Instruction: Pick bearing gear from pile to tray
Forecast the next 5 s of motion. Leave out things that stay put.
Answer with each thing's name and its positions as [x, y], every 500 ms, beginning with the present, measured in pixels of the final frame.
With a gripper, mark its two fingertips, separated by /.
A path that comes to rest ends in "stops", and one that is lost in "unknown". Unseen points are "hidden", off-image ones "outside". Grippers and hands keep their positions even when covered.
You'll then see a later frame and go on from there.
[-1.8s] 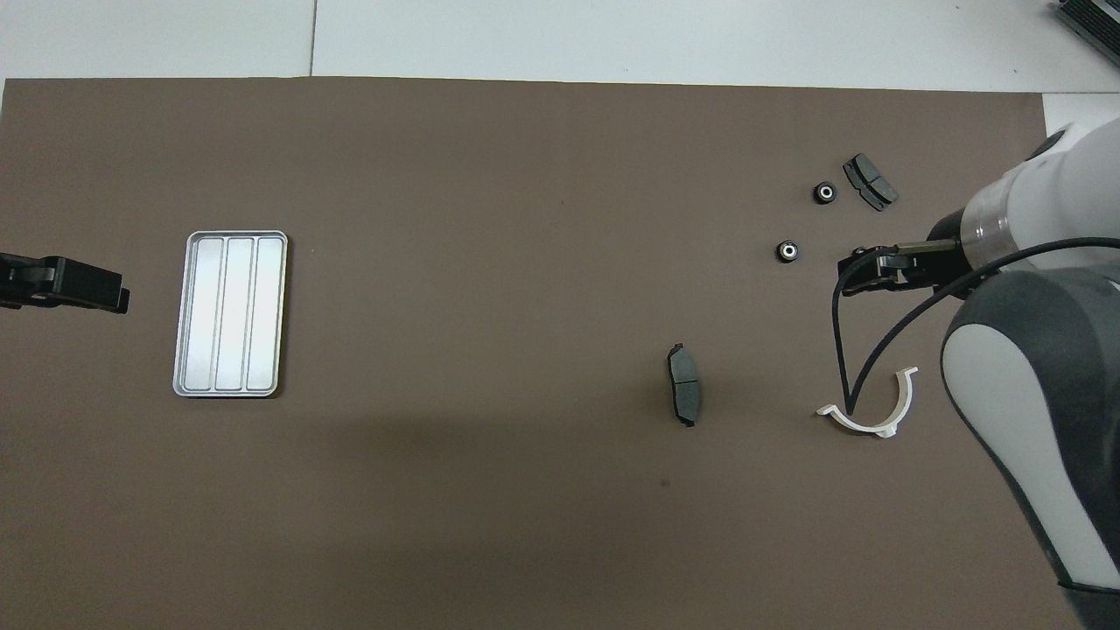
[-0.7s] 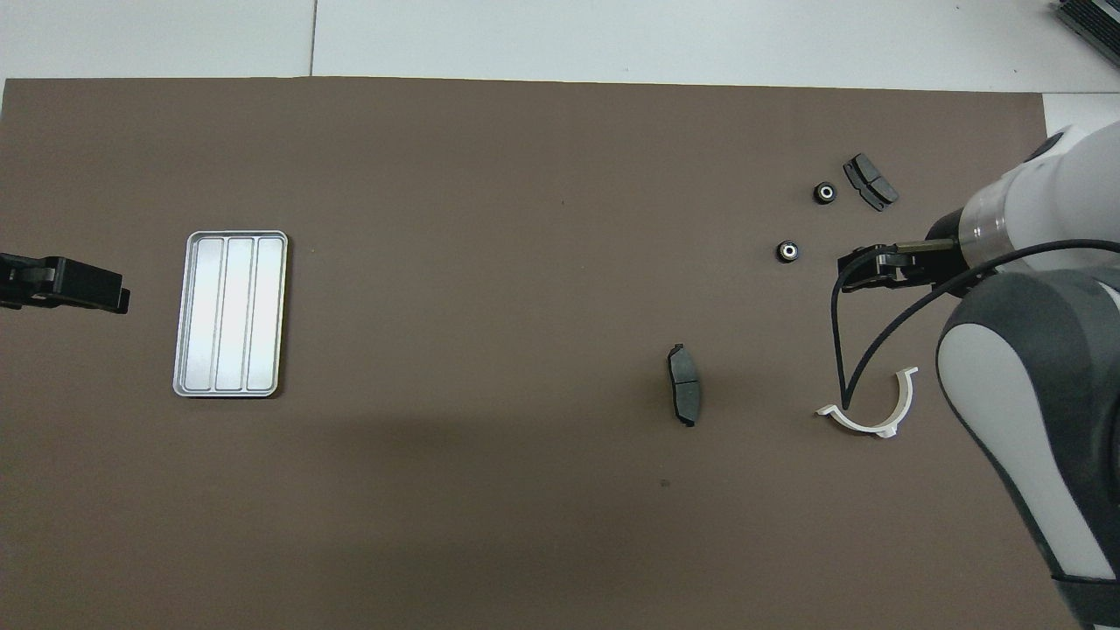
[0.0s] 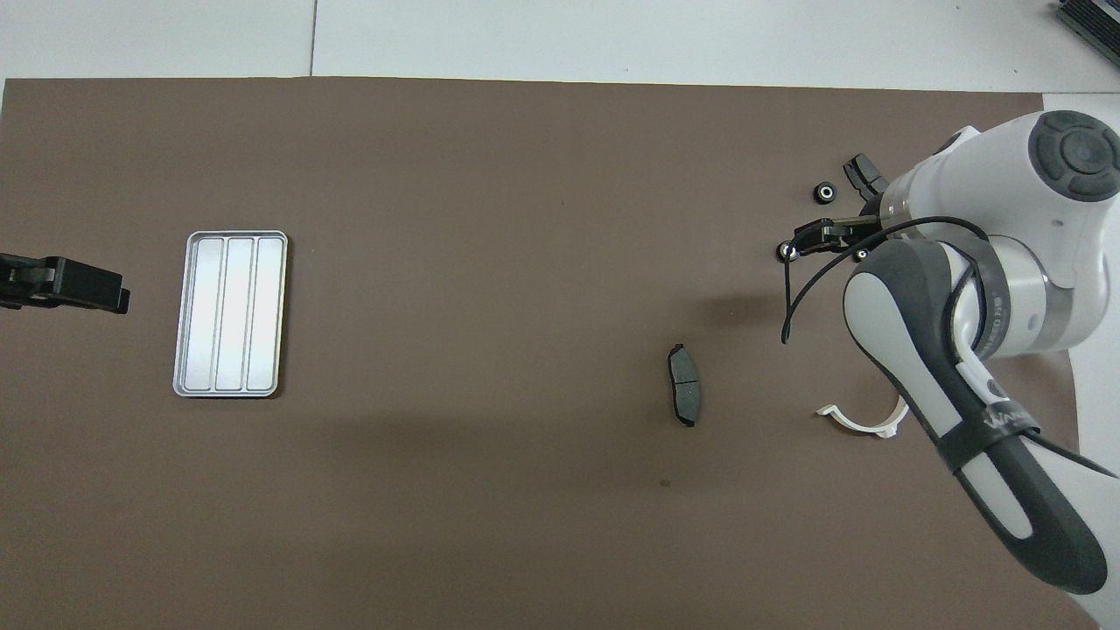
black bearing gear: [787, 252] [787, 252] hidden hidden hidden hidden hidden hidden [485, 304] stops
robot's left gripper: [116, 300]/[15, 297] [116, 300]/[15, 297] [116, 300]/[15, 297] [116, 300]/[15, 297] [116, 300]/[15, 297] [116, 300]/[15, 297] [116, 300]/[15, 297] [116, 300]/[15, 297] [116, 300]/[15, 297] [115, 298]/[14, 295] [151, 286]/[52, 282]
robot's right gripper: [872, 244]/[804, 246] [851, 234]/[788, 237] [824, 236]/[768, 241] [801, 244]/[774, 247] [791, 239]/[769, 242] [665, 235]/[642, 238] [557, 249]/[534, 251] [497, 289]/[472, 290] [525, 297]/[463, 298] [625, 240]/[565, 237] [786, 183]/[726, 184]

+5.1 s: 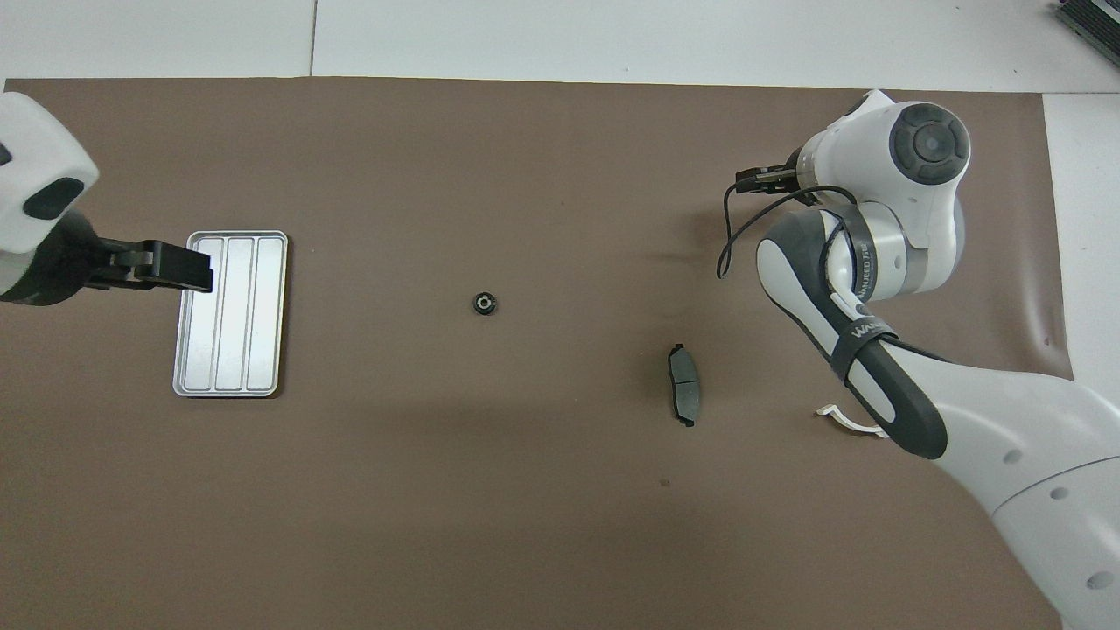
black bearing gear: [485, 304] [485, 304] hidden hidden hidden hidden hidden hidden [249, 338] stops
robot's left gripper: [204, 279]/[107, 277] [412, 287]/[338, 299] [493, 297]/[432, 316] [509, 296]/[455, 315] [508, 300]/[469, 313] [500, 300]/[481, 306] [419, 244]/[398, 252] [258, 273]/[235, 277] [231, 332]/[210, 334] [245, 323]/[182, 326] [264, 254]/[195, 264]
robot's right gripper: [807, 179]/[749, 183] [847, 182]/[793, 188] [836, 184]/[787, 190] [847, 188]/[802, 196] [843, 188]/[804, 195] [835, 189]/[813, 193] [814, 187]/[794, 191] [687, 189]/[667, 196] [548, 234]/[528, 244] [472, 287]/[450, 298] [504, 282]/[475, 296]

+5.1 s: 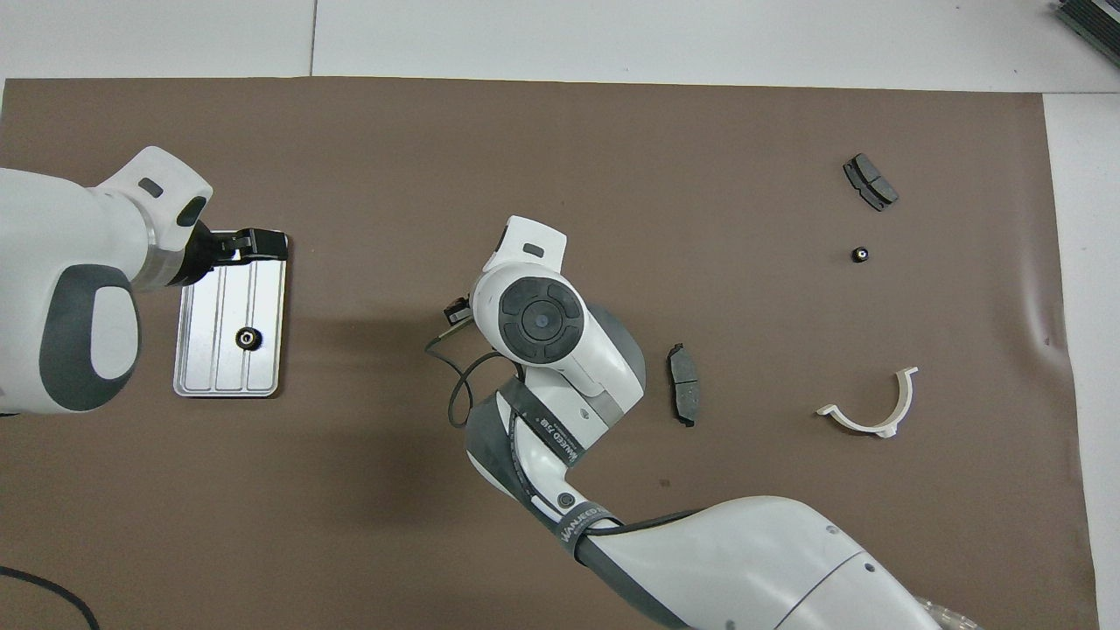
black bearing gear: hidden [474, 310] hidden hidden hidden hidden hidden [205, 334] [210, 340] stops
robot's left gripper: [277, 249]/[209, 260] [418, 259]/[354, 274] [503, 295]/[447, 316] [491, 298]/[457, 311] [488, 305]/[468, 313] [447, 269]/[426, 277] [283, 256]/[259, 261] [194, 314]/[170, 316] [213, 339]/[181, 342] [211, 291]/[144, 293] [236, 257]/[163, 263]
robot's right gripper: [506, 280]/[477, 294] [613, 238]/[584, 252] [800, 202]/[773, 216] [882, 225]/[854, 235] [874, 242]/[847, 250] [873, 255]/[849, 262] [870, 256]/[856, 260] [864, 247]/[850, 251] [774, 209]/[760, 216] [608, 239]/[593, 246] [500, 305]/[485, 314]

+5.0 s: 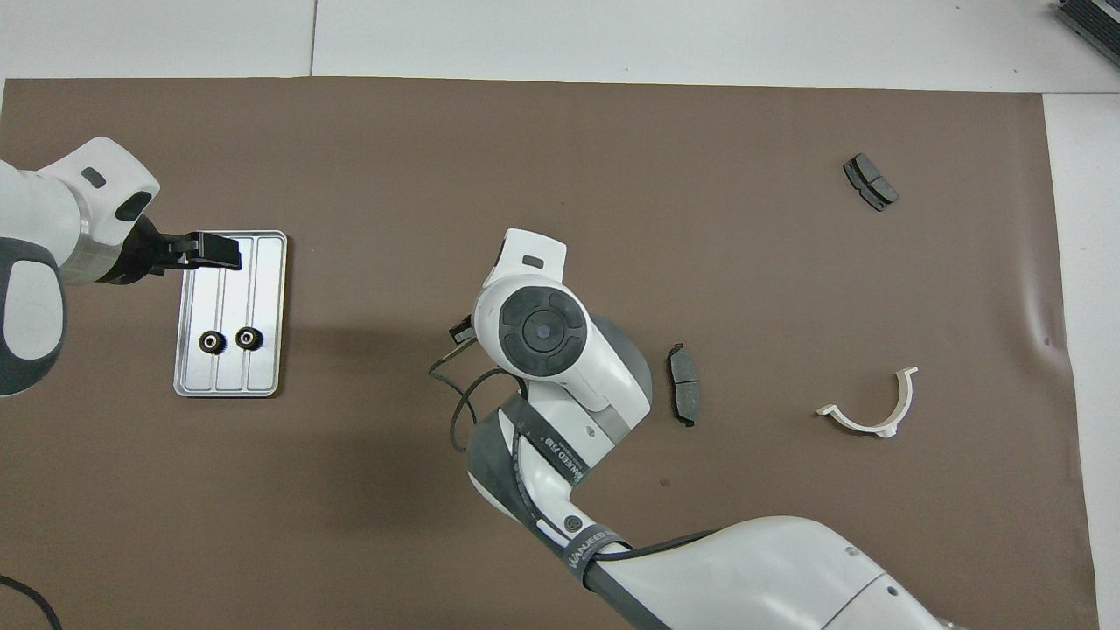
robot's left gripper: [236, 257]/[163, 263] [306, 251]/[236, 261] [411, 267]/[346, 284] [485, 310]/[443, 326] [486, 331]/[456, 343] [478, 331]/[465, 337] [423, 290]/[410, 295] [273, 262]/[258, 265] [188, 265]/[173, 267] [207, 273]/[193, 274] [249, 288]/[219, 290]
robot's right gripper: [500, 305]/[485, 314] [487, 329]/[455, 348] [565, 274]/[530, 290] [732, 221]/[692, 236] [899, 253]/[850, 262] [954, 293]/[887, 302] [1004, 291]/[916, 302] [1088, 294]/[993, 297] outside/[1034, 282] outside/[1051, 318] outside/[1056, 319]

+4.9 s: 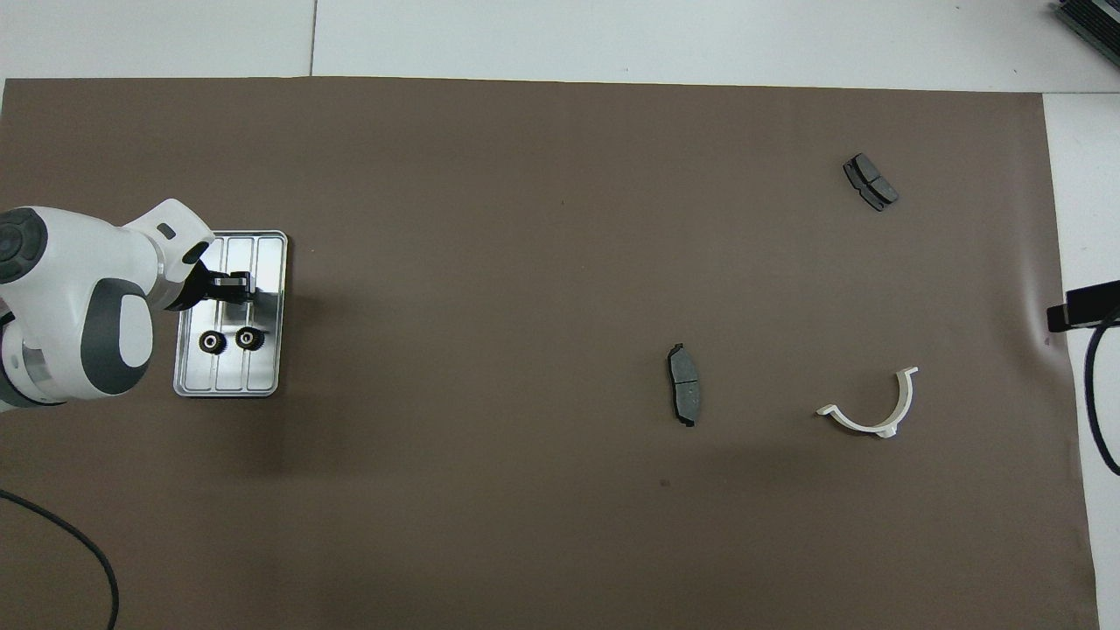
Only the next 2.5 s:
robot's left gripper: [246, 289]/[222, 291] [252, 266]/[184, 266] [275, 301]/[200, 299] [199, 300]/[107, 299] [173, 297]/[78, 296] [143, 307]/[45, 307]

